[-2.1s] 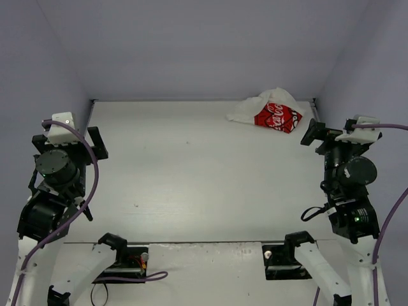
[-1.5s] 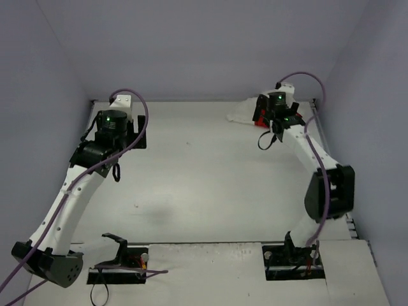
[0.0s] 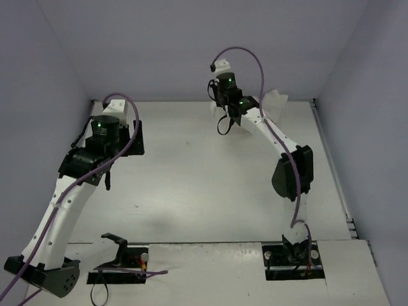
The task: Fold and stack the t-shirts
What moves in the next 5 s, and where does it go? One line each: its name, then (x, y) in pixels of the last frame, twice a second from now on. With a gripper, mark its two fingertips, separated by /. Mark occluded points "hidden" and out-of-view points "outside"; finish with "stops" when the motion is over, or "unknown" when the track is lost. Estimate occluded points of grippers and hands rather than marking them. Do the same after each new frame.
white t-shirt with red print: (251, 112) (188, 108) (198, 160) (205, 180) (206, 180) (206, 180) (201, 156) (198, 145) stops
robot's left gripper: (117, 141)/(140, 141) (104, 132)/(129, 131) (123, 152)/(145, 153) (134, 173)/(153, 170) (144, 181)/(161, 175) (156, 174)/(156, 174) (143, 103)/(162, 103) (113, 146)/(132, 142) (110, 162)/(124, 151) (121, 164)/(131, 151) (127, 159)/(127, 159)
robot's right gripper: (222, 95)/(222, 94) (231, 36)/(232, 35) (261, 149)/(281, 154) (261, 143)/(272, 145) (231, 155)/(244, 158) (231, 164)/(232, 164) (232, 93)/(247, 99) (251, 143)/(262, 146) (246, 162)/(258, 167) stops

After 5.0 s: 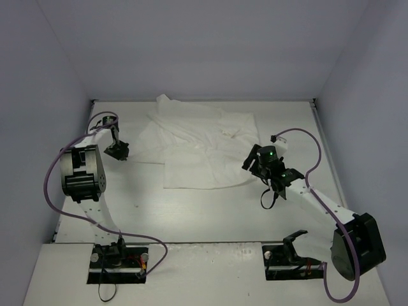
white t-shirt with red print: (198, 144) (198, 145) (198, 145) (197, 144) (196, 144) (196, 144) (199, 151) (210, 148) (207, 126) (198, 102) (199, 101)
robot's left gripper: (127, 159)/(127, 159) (125, 157)/(125, 157) (126, 156)/(126, 156) (124, 153)/(124, 153) (122, 152)/(122, 152) (121, 152)/(121, 152) (120, 152)/(120, 152) (124, 156)/(124, 156) (110, 92)/(110, 92) (75, 50)/(75, 50) (70, 39)/(70, 39)
robot's right gripper: (246, 163)/(259, 169) (246, 171)/(259, 178) (239, 178)/(253, 185) (216, 176)/(227, 185) (214, 182)/(223, 191) (213, 185)/(217, 188) (251, 184)/(251, 184) (280, 177)/(280, 177) (301, 99)/(301, 99) (319, 51)/(319, 51) (322, 35)/(322, 35)

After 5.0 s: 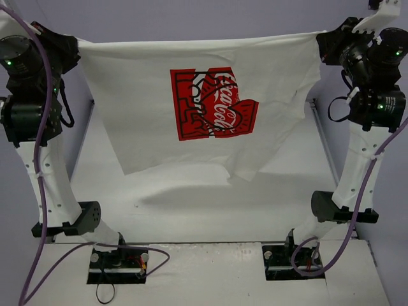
white t-shirt with red print: (199, 101) (212, 84) (204, 87) (209, 148) (208, 152) (208, 149) stops
robot's left gripper: (71, 38)/(71, 38) (93, 29)/(93, 29) (102, 71)/(102, 71) (128, 159)/(128, 159) (123, 184)/(123, 184) (123, 174)/(123, 174) (120, 172)/(120, 172) (120, 175)/(120, 175) (122, 175)/(122, 175) (127, 166)/(127, 166) (130, 164)/(130, 164)
robot's right gripper: (321, 33)/(321, 33) (307, 10)/(307, 10) (294, 69)/(294, 69) (271, 160)/(271, 160) (277, 180)/(277, 180) (282, 162)/(282, 162) (284, 163)/(284, 163) (284, 166)/(284, 166) (283, 165)/(283, 165) (282, 158)/(282, 158) (281, 159)/(281, 159)

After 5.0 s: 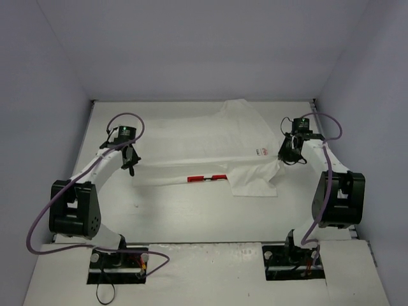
robot's left gripper: (130, 164)/(130, 164) (120, 171)/(120, 171) (121, 183)/(121, 183) (128, 173)/(128, 173) (133, 167)/(133, 167) (136, 167)/(136, 167) (124, 154)/(136, 150) (148, 165)/(163, 162) (141, 178)/(155, 175) (127, 157)/(142, 154) (198, 169)/(214, 168)
robot's right gripper: (281, 159)/(281, 159) (287, 164)/(287, 164) (286, 174)/(286, 174) (285, 164)/(285, 164) (282, 166)/(282, 166) (281, 165)/(281, 165) (283, 148)/(289, 151) (279, 150)/(293, 157) (263, 181)/(277, 187) (261, 180)/(274, 186) (265, 184)/(277, 189)

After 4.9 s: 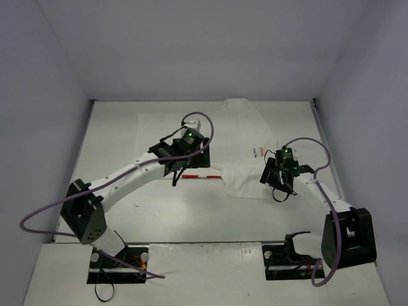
robot's left gripper: (190, 161)/(205, 161) (213, 185)/(227, 186) (222, 192)/(233, 192) (228, 192)/(228, 192) (233, 165)/(233, 165) (225, 134)/(225, 134) (226, 135)/(226, 135) (222, 156)/(222, 156) (227, 165)/(227, 165) (225, 168)/(226, 168) (198, 152)/(212, 152)
robot's right gripper: (264, 183)/(276, 188) (265, 190)/(276, 195) (265, 193)/(274, 197) (266, 193)/(266, 193) (265, 157)/(265, 157) (263, 136)/(263, 136) (265, 134)/(265, 134) (264, 158)/(264, 158) (267, 166)/(267, 166) (268, 171)/(268, 171) (269, 151)/(275, 153)

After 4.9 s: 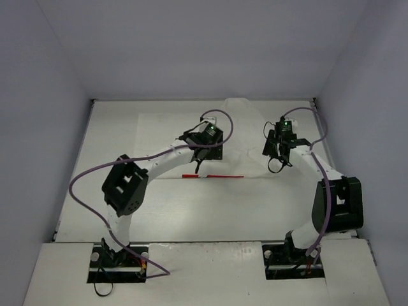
white t-shirt with red print: (207, 143) (207, 143) (207, 143) (207, 143) (207, 143) (207, 143) (207, 144) (207, 145) (209, 158) stops
robot's left gripper: (201, 155)/(216, 156) (196, 155)/(196, 155) (209, 160)/(209, 160) (220, 159)/(220, 159) (223, 156)/(223, 156) (211, 136)/(219, 137) (154, 163)/(166, 163) (149, 175)/(161, 172) (138, 166)/(151, 162) (131, 127)/(143, 126) (136, 130)/(147, 128)
robot's right gripper: (268, 155)/(276, 157) (264, 147)/(264, 147) (260, 149)/(260, 149) (260, 148)/(260, 148) (260, 148)/(260, 148) (264, 152)/(264, 152) (258, 158)/(266, 160) (258, 166)/(269, 169) (265, 155)/(278, 160) (267, 130)/(275, 132) (260, 128)/(270, 127)

